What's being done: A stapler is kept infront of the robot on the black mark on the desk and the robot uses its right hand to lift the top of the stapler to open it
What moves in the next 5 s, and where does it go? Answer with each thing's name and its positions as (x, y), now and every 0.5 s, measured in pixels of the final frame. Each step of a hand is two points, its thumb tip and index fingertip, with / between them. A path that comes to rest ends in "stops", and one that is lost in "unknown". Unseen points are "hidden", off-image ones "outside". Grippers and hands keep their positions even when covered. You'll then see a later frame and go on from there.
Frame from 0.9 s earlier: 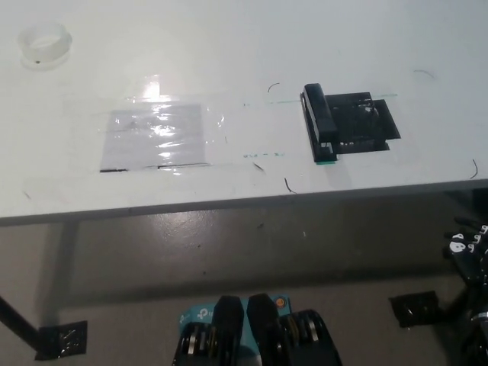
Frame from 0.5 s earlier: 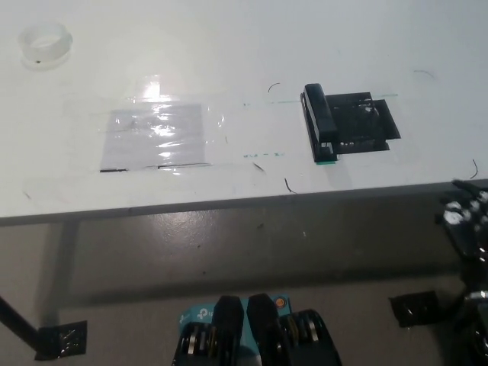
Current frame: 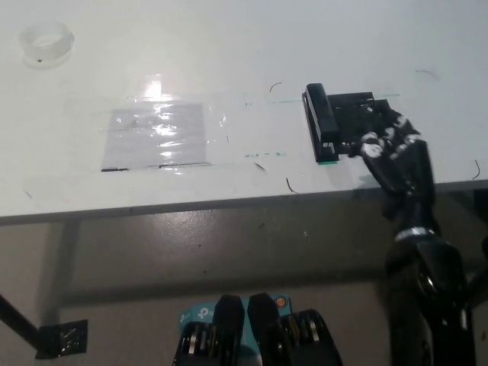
black stapler: (319, 123) (319, 123) (319, 123) (319, 123) (319, 123) (319, 123) (319, 122) (315, 120) (313, 101) (313, 101) (316, 104)
right black robot hand: (351, 153)/(368, 124) (341, 116)/(361, 108) (349, 120)/(370, 122) (356, 129)/(376, 137) (353, 138)/(374, 148) (341, 129)/(362, 140) (334, 117)/(355, 127) (329, 85)/(352, 101) (317, 32)/(339, 40) (320, 31)/(342, 41) (323, 9)/(341, 12)

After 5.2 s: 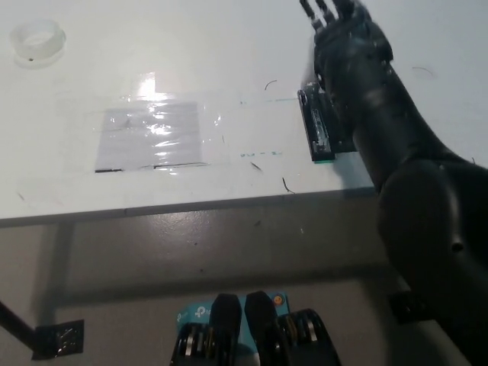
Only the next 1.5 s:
black stapler: (317, 106) (319, 117) (320, 122) (320, 122)
right black robot hand: (324, 0)/(341, 0) (312, 0)/(328, 0) (359, 47)/(382, 55) (429, 112)/(448, 108)

